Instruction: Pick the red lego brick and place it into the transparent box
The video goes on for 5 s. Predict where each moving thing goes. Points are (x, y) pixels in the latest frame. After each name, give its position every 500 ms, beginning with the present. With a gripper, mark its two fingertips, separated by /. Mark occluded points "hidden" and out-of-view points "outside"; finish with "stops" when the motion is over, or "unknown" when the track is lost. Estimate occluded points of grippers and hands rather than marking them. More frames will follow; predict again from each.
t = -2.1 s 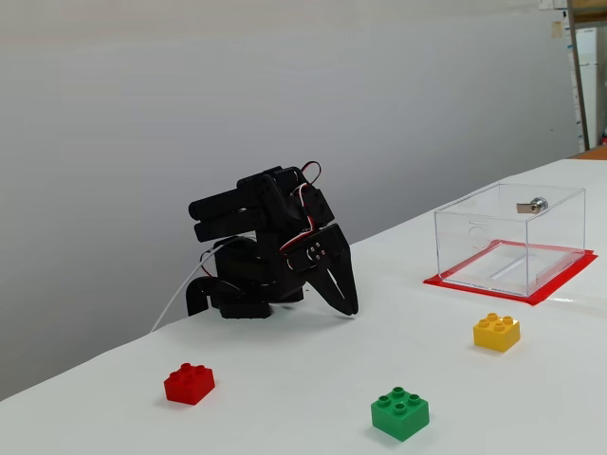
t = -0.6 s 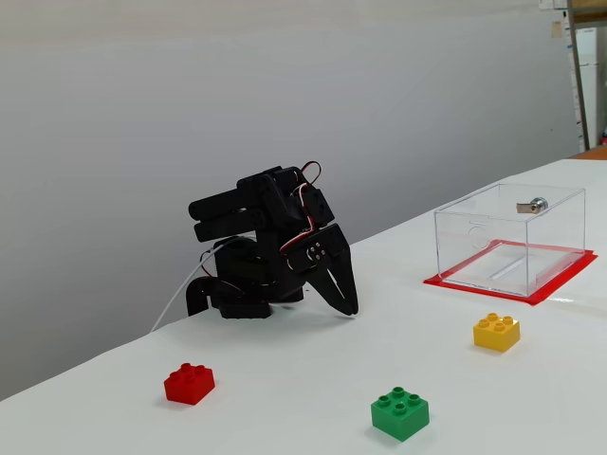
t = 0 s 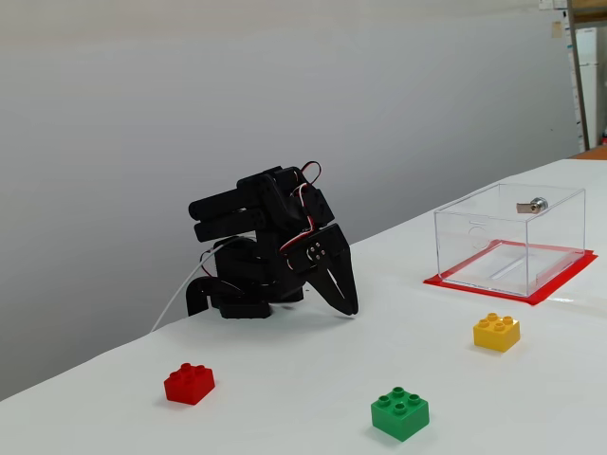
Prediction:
black robot gripper: (350, 314)/(356, 312) (348, 299)/(354, 297) (346, 284)/(353, 282) (311, 269)/(319, 267) (275, 269)/(282, 268) (238, 287)/(245, 286) (204, 309)/(213, 311) (188, 330)/(197, 332) (189, 337)/(208, 339) (155, 335)/(214, 338) (152, 354)/(212, 357)

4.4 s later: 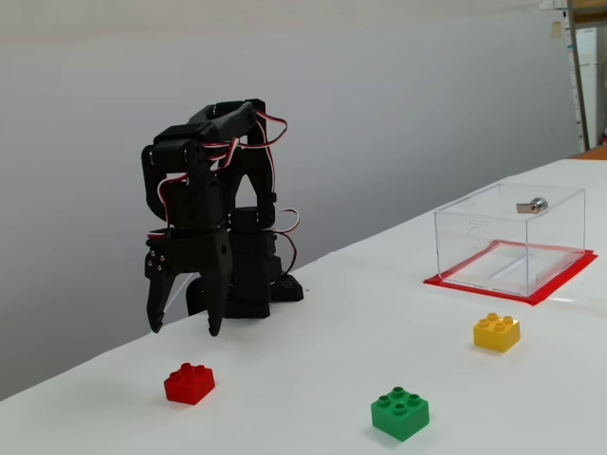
red lego brick: (190, 384) (190, 384) (190, 384) (190, 384) (190, 384) (188, 384) (188, 385) (180, 359) (213, 302) (278, 234) (343, 166)
black robot gripper: (156, 332)/(214, 335) (153, 350)/(213, 353) (150, 368)/(211, 372) (152, 381)/(214, 385) (157, 383)/(218, 387) (162, 383)/(214, 387) (169, 383)/(212, 387) (163, 358)/(205, 364) (195, 305)/(236, 307) (258, 246)/(295, 237) (322, 186)/(355, 168)

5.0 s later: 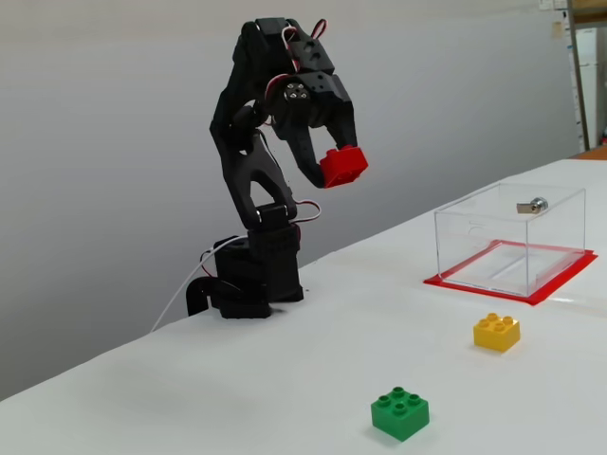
red lego brick: (343, 166) (400, 142) (456, 118) (484, 132) (499, 150) (510, 158) (506, 170) (508, 189) (529, 252) (538, 254) (538, 254)
black robot gripper: (322, 186)/(355, 168) (386, 161)/(405, 148) (450, 136)/(454, 129) (477, 148)/(479, 144) (496, 165)/(491, 159) (510, 173)/(501, 167) (506, 184)/(497, 177) (510, 183)/(495, 177) (509, 184)/(495, 177) (504, 172)/(497, 168) (485, 137)/(484, 135)

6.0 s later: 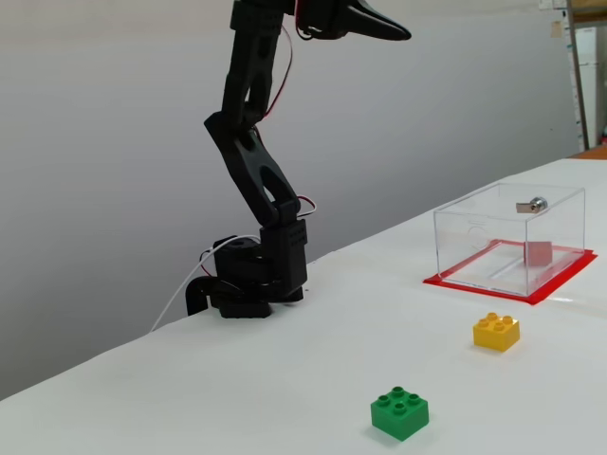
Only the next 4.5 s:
black robot gripper: (408, 38)/(411, 35) (363, 85)/(367, 82) (349, 140)/(353, 137) (364, 201)/(369, 198) (383, 263)/(388, 261) (386, 280)/(393, 279) (365, 305)/(372, 303) (345, 317)/(352, 315) stops

